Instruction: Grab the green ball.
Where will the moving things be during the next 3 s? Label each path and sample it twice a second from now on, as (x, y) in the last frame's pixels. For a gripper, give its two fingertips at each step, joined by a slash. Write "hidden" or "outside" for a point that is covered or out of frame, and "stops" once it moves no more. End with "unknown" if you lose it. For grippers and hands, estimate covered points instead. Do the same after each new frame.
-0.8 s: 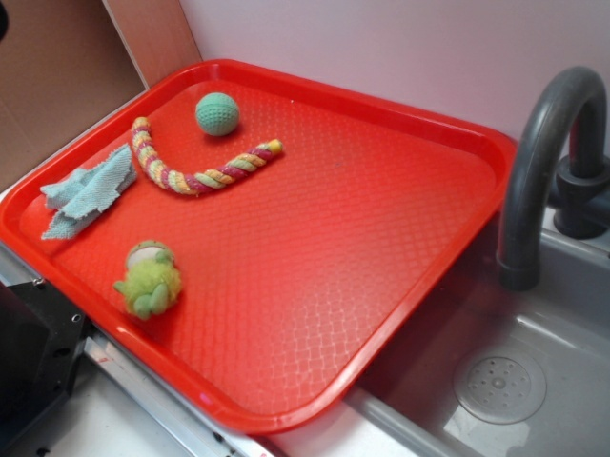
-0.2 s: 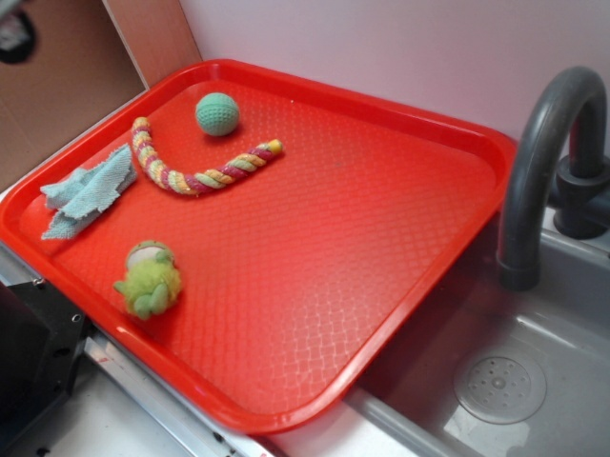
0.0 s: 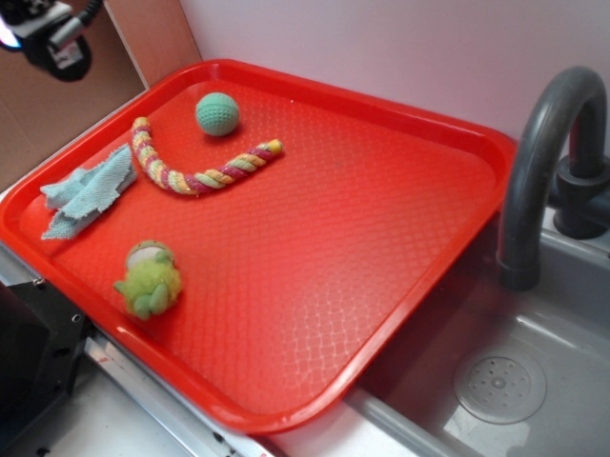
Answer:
green crocheted ball: (217, 114) (217, 114) (217, 114) (219, 115) (230, 117) (225, 123) (190, 99)
robot's right gripper: (33, 48)/(80, 72) (114, 62)/(159, 84) (149, 72)/(194, 91) (194, 90)/(231, 104) (226, 115)/(259, 128) (229, 133)/(251, 143) (194, 105)/(217, 110)

